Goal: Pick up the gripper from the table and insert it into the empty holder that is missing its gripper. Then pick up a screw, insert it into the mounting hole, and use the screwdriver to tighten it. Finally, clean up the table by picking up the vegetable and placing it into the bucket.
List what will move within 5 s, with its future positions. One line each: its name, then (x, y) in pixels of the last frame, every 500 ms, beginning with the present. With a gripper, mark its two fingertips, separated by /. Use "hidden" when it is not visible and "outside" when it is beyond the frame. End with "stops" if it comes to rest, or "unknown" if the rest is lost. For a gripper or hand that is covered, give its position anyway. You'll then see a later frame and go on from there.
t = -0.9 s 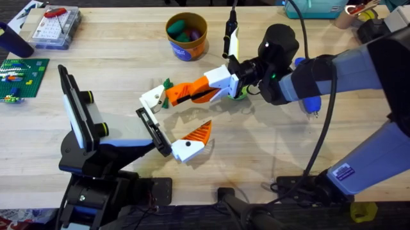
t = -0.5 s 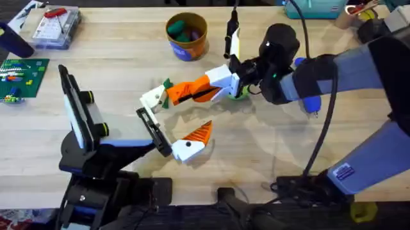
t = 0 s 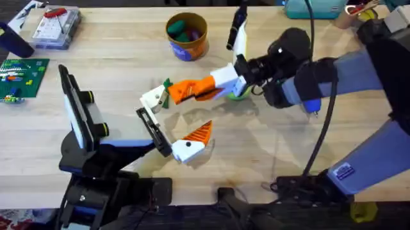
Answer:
orange gripper finger with black pad: (193, 91) (190, 94) (187, 97) (183, 98) (182, 98) (182, 95) (179, 97) stops
robot's right gripper: (198, 94)/(198, 94) (199, 107)/(199, 107) (190, 101)/(190, 101) (187, 100)/(187, 100) (185, 99)/(185, 99) (183, 94)/(183, 94) (177, 98)/(177, 98) (172, 96)/(172, 96) (174, 97)/(174, 97) stops

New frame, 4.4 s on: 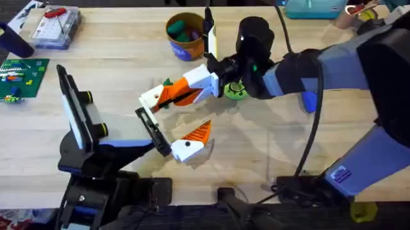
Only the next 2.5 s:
robot's left gripper: (192, 94)/(213, 123) (192, 95)/(213, 123) (192, 95)/(213, 123) (197, 99)/(216, 130) stops
robot's right gripper: (175, 99)/(175, 99) (175, 99)/(175, 99) (175, 99)/(175, 99) (174, 81)/(181, 101) (184, 61)/(187, 79) (201, 7)/(209, 22)

